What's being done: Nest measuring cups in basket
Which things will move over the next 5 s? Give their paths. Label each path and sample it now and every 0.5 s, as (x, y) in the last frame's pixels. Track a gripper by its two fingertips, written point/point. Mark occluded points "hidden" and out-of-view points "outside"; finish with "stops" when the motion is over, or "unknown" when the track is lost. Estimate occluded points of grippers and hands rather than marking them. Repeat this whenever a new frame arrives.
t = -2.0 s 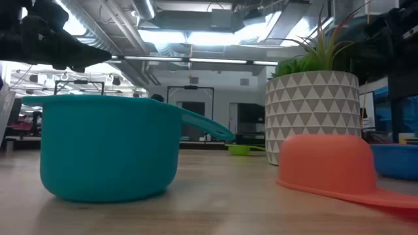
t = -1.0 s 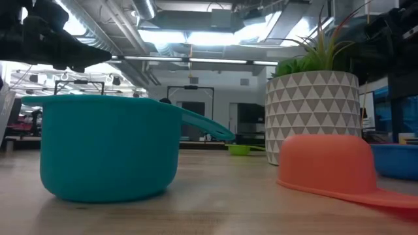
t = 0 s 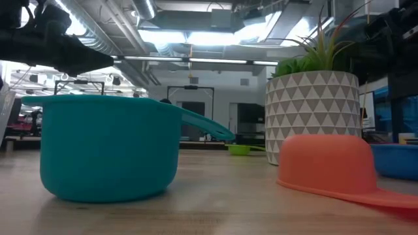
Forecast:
robot's left gripper: (115, 64)/(115, 62) (115, 65)/(115, 60) (116, 62)/(114, 53) (118, 47)/(115, 32) (137, 38)/(137, 23) (137, 61)/(143, 42) (93, 92)/(109, 72) (84, 118)/(101, 108) (79, 142)/(94, 137) (83, 155)/(99, 153) (80, 162)/(94, 161)

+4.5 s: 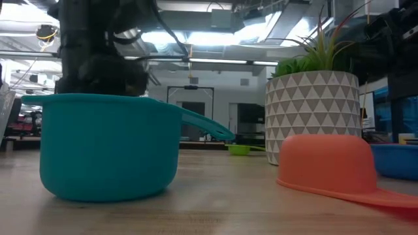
yellow measuring cup: hidden hidden hidden hidden hidden hidden (168, 120) (210, 72) (253, 10) (258, 7) (259, 12)
robot's left gripper: (81, 156)/(96, 154) (80, 162)/(93, 161) (81, 162)/(93, 162) (81, 162)/(91, 162) (78, 162)/(86, 163) (81, 162)/(87, 163) (122, 134)/(131, 131) (170, 80)/(177, 66) (217, 25)/(221, 5) (238, 23)/(243, 7) (238, 28)/(243, 14)
robot's right gripper: (334, 57)/(327, 63) (333, 58)/(326, 64) (333, 58)/(326, 64) (333, 58)/(326, 64) (333, 58)/(326, 64) (333, 58)/(326, 64) (333, 58)/(326, 64) (333, 51)/(326, 57) (332, 27)/(327, 32) (334, 6)/(331, 8) (301, 6)/(301, 5)

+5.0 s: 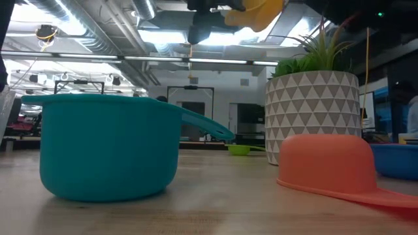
yellow measuring cup: (259, 12) (258, 12) (257, 10) (257, 11) (257, 12) (259, 12) (259, 14) (266, 18) (268, 23) (272, 22) (274, 22)
robot's left gripper: (238, 28)/(243, 14) (239, 28)/(244, 14) (242, 25)/(248, 10) (243, 24)/(249, 9) (243, 25)/(249, 10) (243, 27)/(249, 13) (230, 35)/(235, 24) (217, 40)/(219, 35) (229, 28)/(233, 23) (250, 6)/(256, 1) (265, 13)/(274, 12)
robot's right gripper: (301, 6)/(301, 5) (282, 8)/(281, 5) (272, 7)/(272, 2) (270, 4)/(271, 2) (269, 7)/(269, 6) (269, 8)/(269, 8) (270, 14)/(270, 14) (277, 28)/(277, 28) (279, 36)/(279, 36) (282, 36)/(283, 37) (284, 38)/(284, 38)

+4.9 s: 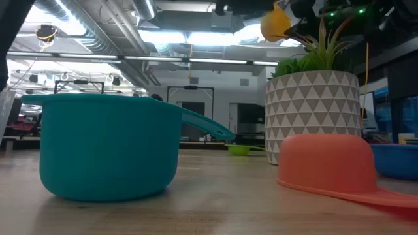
yellow measuring cup: (274, 22) (274, 23) (274, 24) (274, 24) (275, 23) (275, 23) (275, 23) (274, 25) (270, 28) (267, 33) (280, 23)
robot's left gripper: (264, 12)/(272, 10) (261, 20)/(270, 19) (261, 19)/(270, 18) (262, 19)/(269, 18) (269, 16)/(270, 15) (271, 15)/(271, 15) (271, 15)/(271, 15) (270, 15)/(270, 15) (269, 17)/(270, 17) (265, 22)/(265, 22) (279, 13)/(279, 13)
robot's right gripper: (284, 38)/(284, 38) (284, 37)/(284, 37) (284, 35)/(284, 35) (283, 35)/(283, 35) (283, 35)/(283, 35) (283, 35)/(283, 35) (283, 37)/(284, 38) (280, 37)/(281, 39) (274, 39)/(277, 45) (289, 37)/(291, 42) (312, 38)/(314, 42)

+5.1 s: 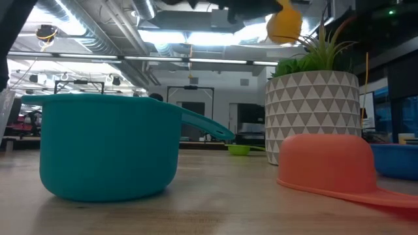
yellow measuring cup: (283, 21) (264, 0) hidden hidden hidden (104, 60) (105, 75) (110, 100) (112, 123) (112, 129) (112, 130)
robot's left gripper: (282, 8)/(282, 8) outside outside outside outside (150, 15)/(149, 14) (158, 38)/(157, 37) (170, 77)/(167, 67) (175, 98)/(170, 78) (159, 102)/(155, 85) (210, 65)/(208, 48)

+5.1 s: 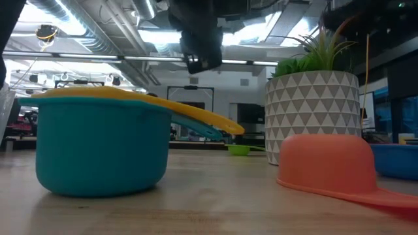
robot's left gripper: (215, 57)/(213, 42) (194, 64)/(194, 56) (185, 71)/(185, 63) (180, 73)/(182, 68) (169, 101)/(172, 96) (171, 125)/(174, 120) (174, 137)/(177, 133) (174, 145)/(176, 141) (175, 144)/(177, 139) (172, 135)/(173, 130) (192, 95)/(196, 90)
robot's right gripper: (319, 20)/(317, 26) outside outside outside outside outside (239, 74)/(216, 79) (222, 133)/(208, 129) (208, 135)/(199, 132) (227, 83)/(215, 86) outside

